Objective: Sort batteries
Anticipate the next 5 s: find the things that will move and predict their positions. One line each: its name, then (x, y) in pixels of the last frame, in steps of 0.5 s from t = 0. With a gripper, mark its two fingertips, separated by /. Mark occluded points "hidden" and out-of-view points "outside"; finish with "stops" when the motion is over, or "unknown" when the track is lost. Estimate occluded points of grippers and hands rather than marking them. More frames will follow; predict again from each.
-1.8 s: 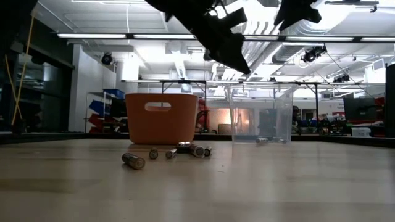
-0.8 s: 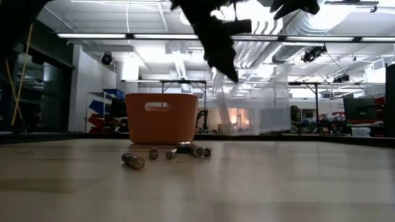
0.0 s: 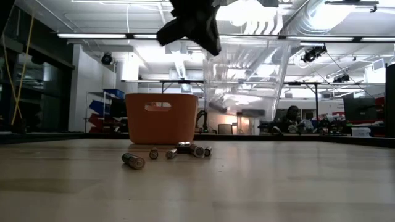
clear plastic bin: (248, 78) (253, 76) (256, 75) (259, 56) (261, 42) (266, 43) (268, 44) (262, 42) (258, 41) (255, 39) (252, 37)
dark cylindrical battery: (217, 108) (228, 107) (235, 109) (240, 96) (245, 85) (251, 84) (252, 82) (240, 84) (237, 87) (232, 84) (227, 80)
dark cylindrical battery: (247, 113) (235, 102) (248, 109) (253, 96) (256, 84) (251, 78) (248, 75) (249, 84) (247, 90) (244, 86) (240, 83)
dark cylindrical battery: (252, 112) (264, 112) (272, 113) (276, 98) (278, 84) (275, 74) (270, 69) (265, 77) (260, 77) (257, 78) (255, 79)
dark cylindrical battery: (256, 113) (268, 110) (275, 110) (280, 96) (284, 82) (283, 71) (279, 67) (270, 76) (267, 77) stops
robot's left gripper: (219, 51)/(218, 53) (224, 48)/(223, 49) (227, 48)/(226, 49) (234, 28)/(233, 30) (232, 12)/(231, 13) (223, 17)/(222, 17) (224, 11)/(223, 11) (222, 15)/(221, 16) (222, 10)/(221, 11) (220, 4)/(218, 5) (220, 2)/(219, 3)
robot's right gripper: outside (261, 47)/(263, 50) (269, 84)/(268, 86) (273, 88)/(271, 91) (271, 88)/(266, 91) (275, 71)/(271, 74) (273, 57)/(268, 64) (269, 76)/(265, 81) (259, 78)/(254, 79) (244, 79)/(240, 79) (248, 80)/(243, 78)

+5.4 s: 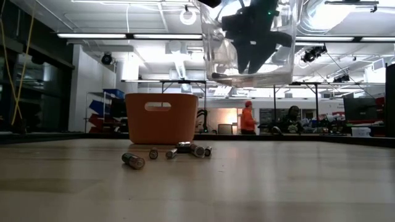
clear plastic bin: (249, 35) (244, 30) (241, 25) (238, 29) (234, 21) (234, 19) (236, 22) (237, 10) (234, 19) (236, 24) (240, 21)
dark cylindrical battery: (223, 78) (222, 72) (221, 68) (215, 66) (213, 55) (221, 58) (233, 62) (233, 46) (223, 36) (227, 45) (239, 66)
dark cylindrical battery: (238, 80) (234, 73) (237, 67) (242, 34) (234, 44) (245, 45) (255, 32) (254, 23) (253, 23) (257, 26) (266, 40)
dark cylindrical battery: (253, 80) (245, 74) (247, 68) (261, 30) (250, 31) (249, 34) (260, 42) (261, 28) (258, 34) (254, 40) (253, 48)
dark cylindrical battery: (267, 79) (256, 74) (255, 68) (274, 37) (264, 38) (264, 43) (270, 44) (272, 30) (272, 36) (277, 39) (281, 45)
robot's left gripper: outside/(218, 0) (205, 2)/(203, 4) outside outside outside outside outside outside outside outside outside
robot's right gripper: (248, 79)/(240, 76) (236, 71)/(229, 68) (233, 63)/(228, 60) (224, 61)/(219, 63) (200, 46)/(198, 45) (222, 64)/(217, 62) (228, 70)/(226, 70) (224, 39)/(224, 39) (236, 45)/(235, 46) (228, 20)/(224, 32) (231, 71)/(229, 74)

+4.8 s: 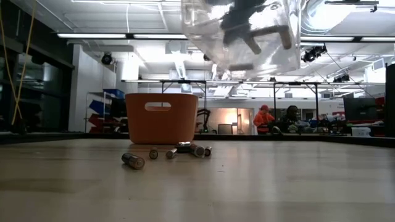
clear plastic bin: (242, 23) (236, 18) (232, 18) (231, 19) (229, 20) (227, 19) (226, 21) (226, 18) (229, 24) (232, 23) (230, 18)
dark cylindrical battery: (241, 67) (237, 64) (233, 65) (233, 65) (231, 66) (231, 60) (228, 55) (217, 43) (217, 50) (234, 65) (235, 61)
dark cylindrical battery: (265, 31) (266, 53) (256, 58) (255, 59) (249, 61) (238, 58) (230, 57) (246, 47) (247, 52) (261, 67) (251, 60)
dark cylindrical battery: (252, 44) (256, 54) (261, 58) (260, 59) (254, 61) (252, 59) (252, 59) (255, 55) (262, 64) (265, 64) (260, 55)
dark cylindrical battery: (285, 38) (275, 55) (269, 59) (268, 60) (261, 63) (258, 61) (258, 61) (261, 55) (267, 60) (271, 62) (266, 55)
robot's right gripper: (230, 34)/(225, 45) (216, 50)/(214, 51) (231, 67)/(229, 66) (230, 61)/(228, 58) (229, 68)/(228, 65) (226, 52)/(226, 47) (224, 65)/(224, 65) (225, 37)/(226, 42) (228, 36)/(229, 47) (219, 56)/(219, 60) (228, 50)/(228, 50)

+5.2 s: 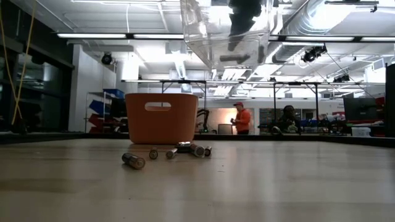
clear plastic bin: (228, 18) (228, 18) (230, 25) (230, 25) (223, 26) (221, 22) (239, 22) (260, 15) (271, 11) (270, 12) (268, 11)
dark cylindrical battery: (231, 58) (227, 38) (226, 21) (235, 41) (234, 60) (231, 31) (232, 18) (243, 11) (243, 9) (234, 7) (236, 2)
dark cylindrical battery: (243, 59) (231, 55) (230, 57) (244, 65) (238, 74) (238, 67) (237, 64) (251, 51) (256, 39) (256, 26) (255, 16)
dark cylindrical battery: (260, 55) (260, 55) (273, 65) (273, 67) (250, 70) (247, 63) (247, 60) (257, 46) (260, 34) (259, 22) (258, 13)
dark cylindrical battery: (262, 52) (262, 51) (273, 49) (273, 50) (257, 68) (253, 60) (252, 58) (247, 44) (243, 37) (244, 33) (241, 26)
robot's left gripper: outside outside outside outside outside outside outside (236, 20)/(236, 21) outside outside outside
robot's right gripper: (231, 51)/(232, 50) (226, 47)/(226, 51) (227, 22)/(225, 35) (233, 23)/(231, 36) (227, 68)/(227, 70) (223, 44)/(222, 44) (225, 15)/(225, 15) (236, 10)/(236, 10) (237, 9)/(237, 9) (219, 4)/(219, 4) outside

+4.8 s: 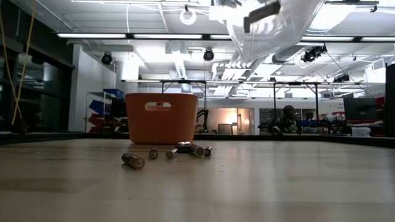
clear plastic bin: (273, 12) (260, 10) (248, 7) (242, 3) (251, 4) (252, 6) (243, 14) (264, 19) (291, 10) (302, 1) (278, 4)
dark cylindrical battery: (236, 2) hidden hidden hidden hidden (231, 1) (217, 3) (213, 8) (206, 9) (199, 18) (199, 39)
dark cylindrical battery: (262, 14) (245, 21) (229, 28) (222, 32) (231, 31) (234, 26) (227, 29) (249, 38) (280, 29) (297, 17) (281, 16)
dark cylindrical battery: (265, 10) (248, 18) (231, 25) (224, 30) (235, 28) (238, 23) (229, 25) (252, 14) (273, 17) (282, 19) (271, 18)
dark cylindrical battery: (247, 25) (233, 29) (219, 32) (211, 34) (218, 33) (217, 29) (210, 32) (233, 26) (262, 13) (278, 6) (269, 13)
robot's right gripper: (222, 1)/(222, 2) outside/(223, 0) outside outside outside outside outside (211, 9)/(211, 9) outside (188, 21)/(188, 22) (194, 37)/(194, 37)

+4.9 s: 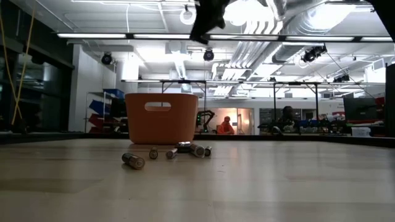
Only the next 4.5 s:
clear plastic bin: (293, 0) (220, 22) (227, 42) (247, 66) (244, 101) (248, 102) (249, 104) (249, 110) stops
dark cylindrical battery: (199, 39) hidden hidden hidden hidden hidden hidden hidden (171, 75) hidden
dark cylindrical battery: (295, 7) (225, 52) (224, 76) (238, 100) (238, 137) (238, 140) (239, 140) stops
dark cylindrical battery: (281, 12) (231, 39) (239, 66) (255, 98) (250, 138) stops
dark cylindrical battery: (276, 5) (240, 46) (229, 72) (225, 101) (223, 139) stops
robot's left gripper: outside outside outside (227, 46)/(227, 47) (229, 75)/(229, 76) (232, 71)/(233, 73) (232, 62)/(235, 64) (195, 35)/(199, 30) outside outside
robot's right gripper: (190, 35)/(190, 35) (213, 20)/(214, 20) outside outside outside outside outside outside (176, 35)/(176, 36) (158, 75)/(165, 80)

